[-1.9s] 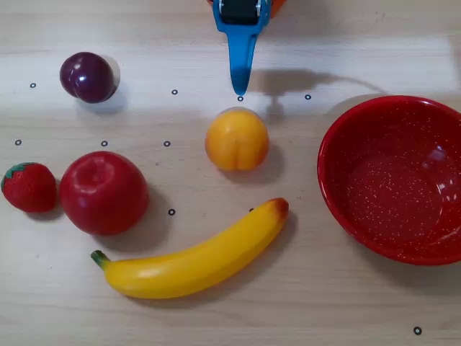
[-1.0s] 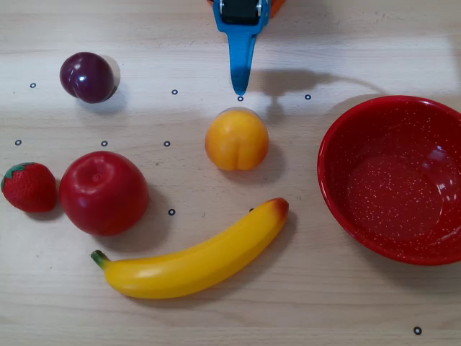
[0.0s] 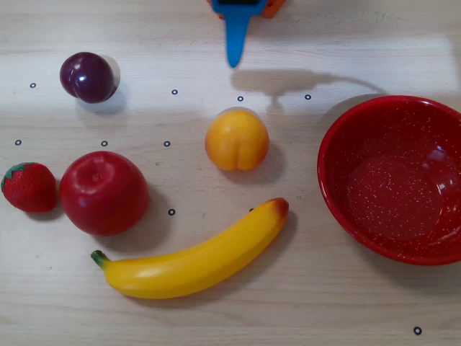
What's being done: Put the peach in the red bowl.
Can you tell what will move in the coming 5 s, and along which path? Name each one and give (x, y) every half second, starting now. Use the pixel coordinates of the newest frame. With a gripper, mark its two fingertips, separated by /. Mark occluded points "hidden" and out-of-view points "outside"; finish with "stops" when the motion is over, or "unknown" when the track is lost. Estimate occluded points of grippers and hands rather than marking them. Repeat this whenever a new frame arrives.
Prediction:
blue robot gripper: (233, 66)/(236, 45) (236, 105)/(236, 68) (238, 143)/(237, 91) (241, 177)/(238, 111) (245, 196)/(241, 121) (244, 206)/(240, 125) (244, 208)/(240, 127) (243, 209)/(239, 128) (242, 205)/(239, 129) (240, 201)/(238, 129) (238, 194)/(237, 130)

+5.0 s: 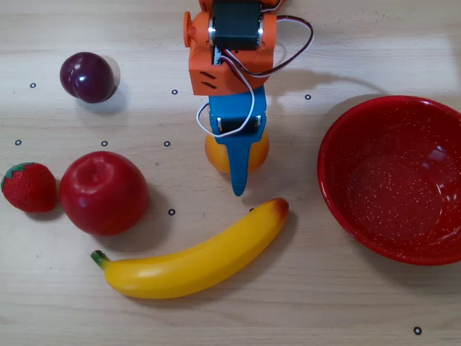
yellow-orange peach: (237, 143) (236, 144) (235, 121) (234, 88) (342, 38) (423, 71) (427, 131) (389, 179) (368, 185) (380, 208) (392, 217)
blue robot gripper: (238, 194)/(237, 130) (235, 184)/(235, 130) (233, 162)/(235, 112) (230, 131)/(233, 88) (353, 64)/(324, 51) (446, 88)/(393, 72) (460, 135)/(401, 104) (452, 144)/(403, 116) (356, 108)/(340, 93) (269, 95)/(267, 86) (252, 96)/(251, 87)

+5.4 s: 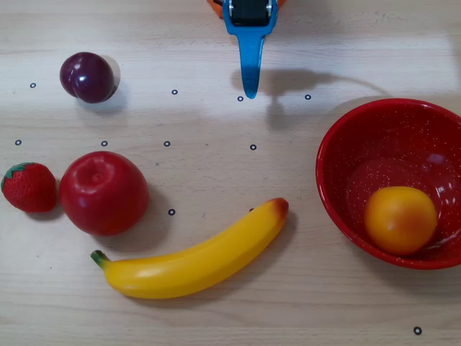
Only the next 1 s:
yellow-orange peach: (401, 220) (377, 208) (375, 206)

